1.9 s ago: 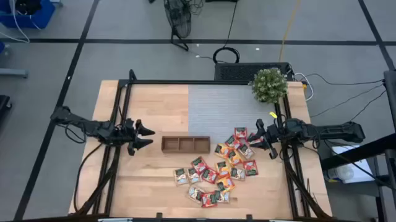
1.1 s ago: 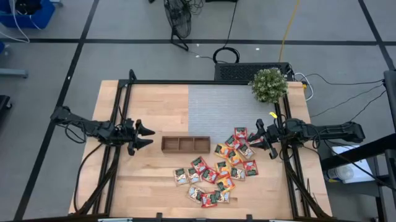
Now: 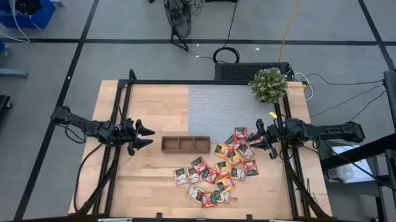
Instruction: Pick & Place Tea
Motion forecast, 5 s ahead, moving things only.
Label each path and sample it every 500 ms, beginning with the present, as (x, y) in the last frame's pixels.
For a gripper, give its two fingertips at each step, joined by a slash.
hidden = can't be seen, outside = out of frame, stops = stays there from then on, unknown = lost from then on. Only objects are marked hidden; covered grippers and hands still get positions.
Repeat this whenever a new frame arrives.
red tea packet: (241, 134) (241, 134) (241, 134) (241, 134) (241, 134) (241, 134) (241, 134) (241, 134) (240, 133) (240, 133) (230, 137)
robot's right gripper: (248, 146)/(247, 143) (248, 146)/(247, 142) (248, 146)/(247, 143) (248, 146)/(247, 143) (248, 146)/(247, 143) (251, 143)/(250, 139) (251, 140)/(250, 136) (239, 141)/(239, 131) (241, 141)/(241, 133) (241, 138)/(241, 132) (242, 139)/(242, 137)

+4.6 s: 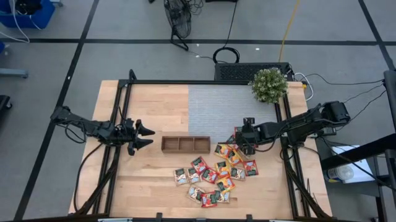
red tea packet: (240, 133) (228, 138) (216, 142) (204, 147) (200, 143) (197, 140) (198, 141) stops
robot's right gripper: (241, 138)/(241, 133) (242, 138)/(242, 138) (226, 132)/(226, 132) (205, 149)/(205, 149) (200, 145)/(200, 145) (201, 143)/(201, 141) (203, 135)/(203, 131) (206, 133)/(205, 126) (201, 139)/(200, 132) (201, 143)/(200, 138) (200, 137)/(200, 135)

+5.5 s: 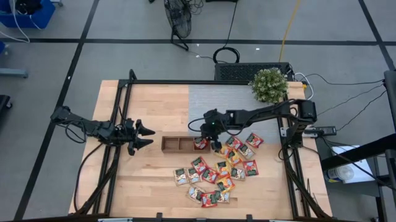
robot's right gripper: (201, 138)/(201, 136) (201, 137)/(201, 137) (201, 136)/(201, 136) (206, 134)/(206, 134) (204, 135)/(204, 134) (203, 136)/(205, 132) (202, 143)/(202, 142) (204, 148)/(204, 148) (199, 141)/(199, 141) (203, 140)/(203, 140) (199, 140)/(199, 140)

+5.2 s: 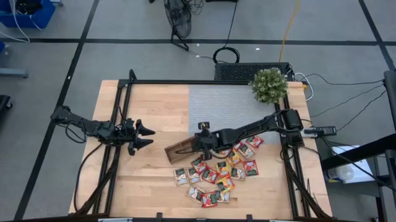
wooden three-compartment box: (188, 148) (188, 147) (188, 146) (187, 144) (187, 144) (187, 141) (187, 138) stops
robot's right gripper: (196, 139)/(196, 139) (196, 140)/(196, 140) (190, 161)/(190, 161) (182, 150)/(182, 150) (180, 161)/(180, 161) (179, 148)/(179, 148) (195, 127)/(195, 127) (206, 124)/(206, 117) (204, 132)/(204, 125) (206, 135)/(205, 129) (207, 136)/(207, 129)

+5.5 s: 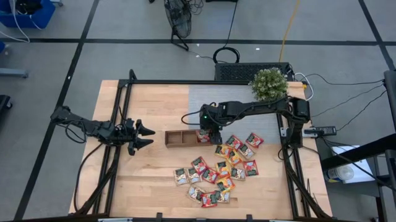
robot's right gripper: (208, 138)/(207, 131) (207, 138)/(206, 131) (207, 142)/(206, 135) (207, 138)/(206, 131) (206, 136)/(206, 129) (206, 139)/(205, 132) (207, 142)/(207, 135) (207, 144)/(207, 137) (206, 140)/(206, 139) (207, 135)/(207, 135) (208, 134)/(208, 134)

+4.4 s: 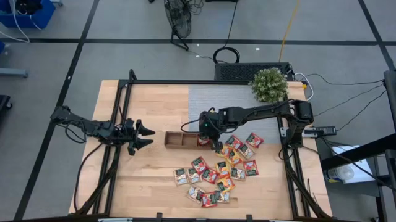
red tea packet: (254, 140) (254, 140) (254, 140) (254, 140) (254, 140) hidden hidden hidden hidden (236, 133) (228, 127)
robot's left gripper: (156, 133)/(154, 142) (156, 134)/(154, 142) (156, 134)/(154, 142) (156, 134)/(154, 142) (156, 133)/(154, 142) (156, 133)/(154, 142) (156, 133)/(154, 142) (156, 134)/(154, 142) (156, 133)/(154, 142) (156, 134)/(154, 142) (152, 125)/(149, 131)
robot's right gripper: (206, 136)/(206, 136) (207, 134)/(207, 134) (207, 133)/(207, 133) (206, 133)/(207, 132) (209, 131)/(210, 125) (244, 145)/(247, 140) (261, 148)/(262, 143) (259, 146)/(260, 141) (256, 145)/(257, 145) (238, 132)/(238, 132) (227, 120)/(227, 120)

